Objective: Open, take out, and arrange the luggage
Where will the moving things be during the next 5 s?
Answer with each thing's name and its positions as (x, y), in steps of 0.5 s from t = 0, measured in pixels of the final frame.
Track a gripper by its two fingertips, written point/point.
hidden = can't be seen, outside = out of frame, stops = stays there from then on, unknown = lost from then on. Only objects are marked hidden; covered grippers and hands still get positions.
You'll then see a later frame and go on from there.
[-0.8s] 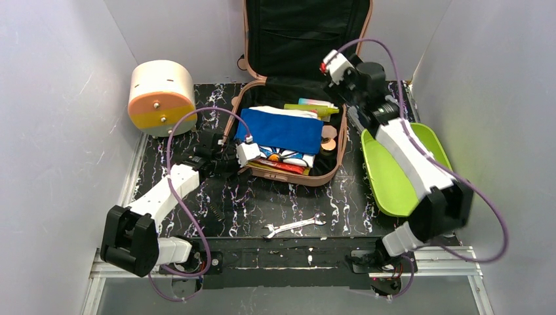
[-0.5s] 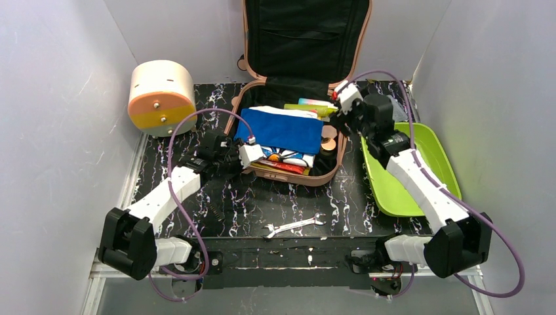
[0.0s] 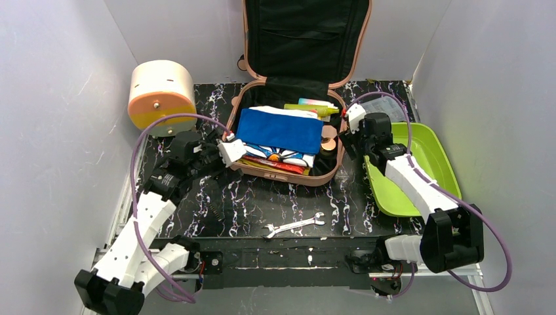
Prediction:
pink open suitcase: (296, 93) (296, 93) (296, 93) (296, 93) (291, 92) (283, 91) (278, 90) stops
robot's left gripper: (226, 144)/(239, 170) (206, 138)/(226, 158) (208, 126)/(229, 140) (200, 134)/(221, 149) (193, 138)/(216, 152) (193, 140)/(216, 153) (195, 148)/(216, 165) (201, 169)/(220, 189) (202, 171)/(221, 191) stops
robot's right gripper: (350, 147)/(368, 136) (345, 136)/(364, 127) (334, 130)/(349, 129) (336, 131)/(344, 131) (333, 127)/(341, 124) (328, 122)/(337, 118) (320, 125)/(337, 109) (359, 170)/(376, 153) (364, 186)/(377, 172) (376, 187)/(376, 186) (396, 200)/(396, 199)

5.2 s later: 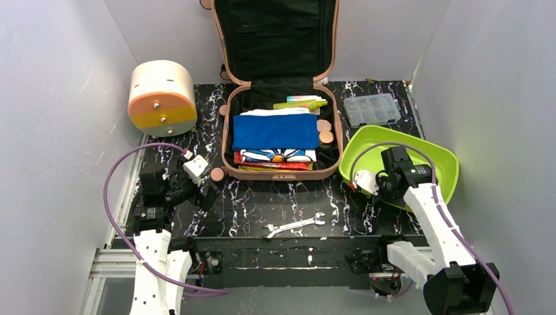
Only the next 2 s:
robot's right gripper: (396, 201)/(397, 199) (405, 209)/(402, 191) (381, 198)/(382, 172) (368, 195)/(368, 194) (375, 193)/(375, 193)

